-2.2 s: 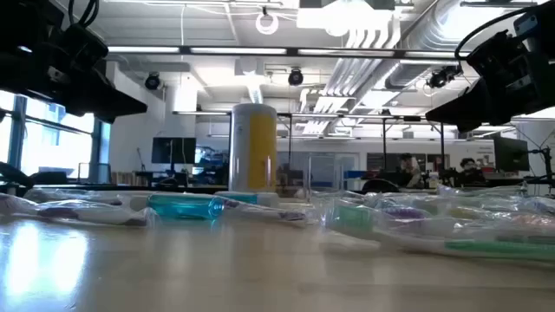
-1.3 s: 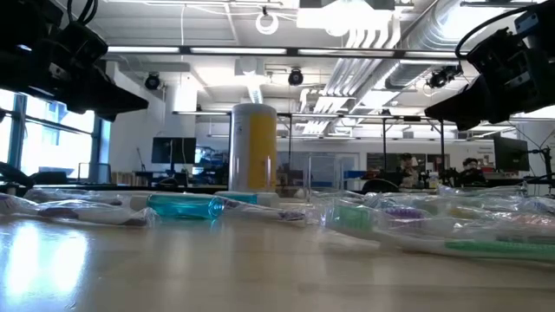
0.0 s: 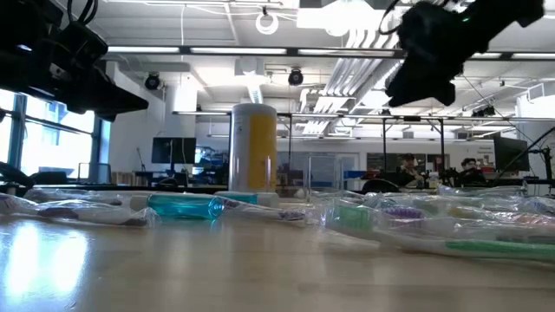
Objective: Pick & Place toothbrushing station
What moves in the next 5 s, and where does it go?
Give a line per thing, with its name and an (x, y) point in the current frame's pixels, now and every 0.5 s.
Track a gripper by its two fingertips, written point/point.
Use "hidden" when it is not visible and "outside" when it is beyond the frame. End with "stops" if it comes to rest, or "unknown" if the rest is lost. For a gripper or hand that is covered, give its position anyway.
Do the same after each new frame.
robot's right gripper: (382, 100)/(386, 109) (374, 168)/(388, 172) (363, 186)/(377, 191) (361, 201)/(375, 204) (372, 204)/(372, 204) (376, 203)/(376, 203) (371, 154)/(372, 155) (377, 157)/(378, 160) (378, 157)/(377, 159) (387, 156)/(383, 163) (389, 155)/(385, 163)

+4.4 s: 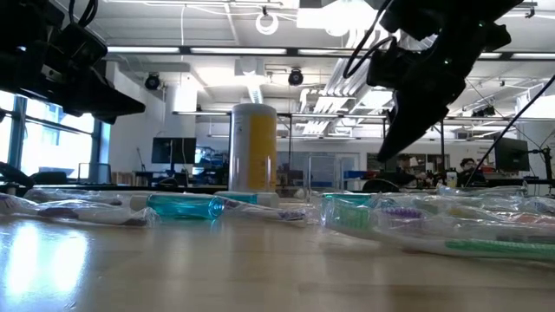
robot's left gripper: (139, 118)/(139, 118) (139, 118)/(139, 118) (140, 65)/(140, 65) (136, 59)/(136, 59) (124, 112)/(124, 112) (124, 118)/(124, 118) stops
robot's right gripper: (384, 157)/(381, 162) (389, 155)/(385, 163) (389, 155)/(385, 163) (391, 154)/(387, 163) (394, 155)/(388, 162) (408, 167)/(408, 167) (406, 165)/(406, 165) (425, 170)/(425, 170) (425, 170)/(425, 170) (424, 169)/(424, 169) (417, 167)/(416, 167)

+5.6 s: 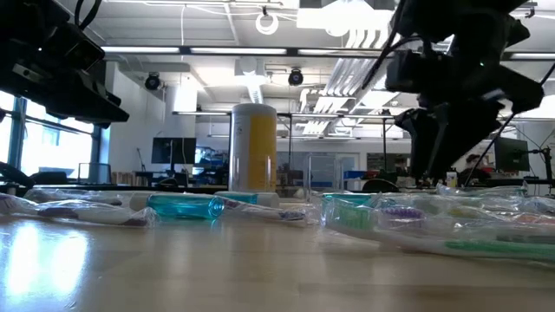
small teal bottle with grey cap: (408, 206) (401, 205) (397, 205) (395, 205) (395, 205) (378, 175) (351, 125) (324, 75) (320, 71) (317, 68) (310, 71)
robot's left gripper: (124, 121)/(124, 121) (124, 121)/(124, 121) (124, 121)/(124, 121) (124, 120)/(124, 120) (139, 33)/(139, 33) (162, 68)/(162, 68) (197, 83)/(191, 70) (233, 70)/(227, 46) (281, 68)/(278, 42) (292, 73)/(290, 47) (291, 76)/(289, 51)
robot's right gripper: (431, 180)/(415, 180) (418, 204)/(403, 199) (423, 219)/(406, 213) (423, 226)/(414, 223) (421, 221)/(412, 218) (420, 217)/(411, 213) (392, 161)/(384, 155) (349, 93)/(343, 86) (341, 88)/(334, 79) (341, 88)/(334, 78) (330, 92)/(324, 83)

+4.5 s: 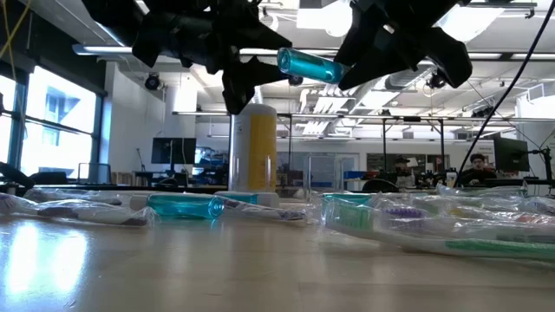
small teal bottle with grey cap: (317, 68) (310, 71) (303, 74) (295, 77) (295, 78) (294, 75) (282, 75) (271, 65) (271, 45) (271, 33) (271, 21)
robot's left gripper: (292, 73)/(290, 47) (291, 76)/(289, 51) (292, 82)/(292, 61) (293, 93)/(295, 74) (293, 92)/(294, 85) (293, 91)/(294, 84) (269, 102)/(270, 98) (271, 61)/(269, 55) (274, 41)/(272, 35) (277, 23)/(275, 16) (278, 28)/(276, 21)
robot's right gripper: (341, 88)/(334, 78) (330, 92)/(324, 83) (323, 87)/(318, 78) (318, 87)/(313, 78) (318, 87)/(313, 77) (332, 81)/(330, 68) (385, 109)/(389, 102) (434, 89)/(437, 89) (395, 56)/(402, 64) outside/(333, 6) outside/(318, 16)

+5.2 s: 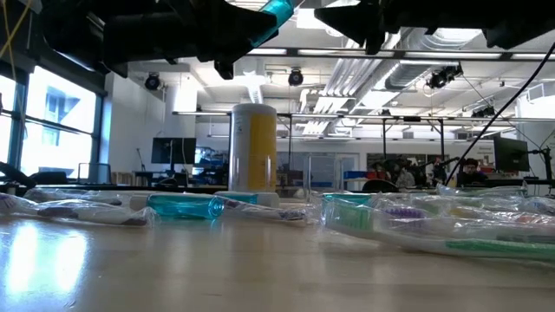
small teal bottle with grey cap: (271, 16) (277, 32) (277, 40) (279, 40) (280, 43) (285, 65) (288, 86) (291, 106) (294, 125) (300, 138) (305, 150)
robot's left gripper: (278, 29)/(277, 22) (278, 46)/(276, 40) (277, 54)/(276, 49) (283, 53)/(282, 48) (283, 54)/(282, 49) (278, 75)/(275, 59) (248, 92)/(245, 77) (222, 108)/(220, 97) (220, 111)/(218, 101) (217, 115)/(214, 105) (216, 116)/(213, 104)
robot's right gripper: outside/(314, 11) outside/(296, 21) (290, 16)/(293, 36) (290, 19)/(290, 34) (291, 26)/(291, 32) (300, 52)/(300, 56) (311, 45)/(313, 50) (308, 80)/(312, 84) (293, 119)/(297, 121) (302, 135)/(306, 136) (303, 139)/(307, 140)

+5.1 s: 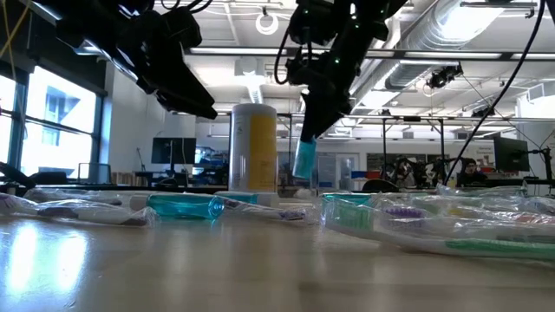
small teal bottle with grey cap: (306, 153) (307, 167) (305, 171) stops
clear acrylic organizer: (297, 179) (301, 179) (302, 179) (305, 179) stops
robot's left gripper: (216, 115)/(213, 104) (216, 115)/(213, 104) (216, 115)/(211, 103) (214, 115)/(208, 101) (211, 118)/(205, 105) (194, 116)/(187, 103) (150, 133)/(139, 134) (152, 147)/(143, 146) (141, 186)/(130, 187) (130, 209)/(119, 211) (127, 191)/(126, 191)
robot's right gripper: (303, 143)/(306, 143) (306, 156)/(308, 156) (304, 158)/(308, 159) (300, 170)/(306, 171) (299, 156)/(307, 158) (313, 93)/(319, 100) (374, 66)/(376, 74) (401, 105)/(403, 108) (394, 96)/(395, 101) (387, 90)/(388, 97) (385, 96)/(387, 102)

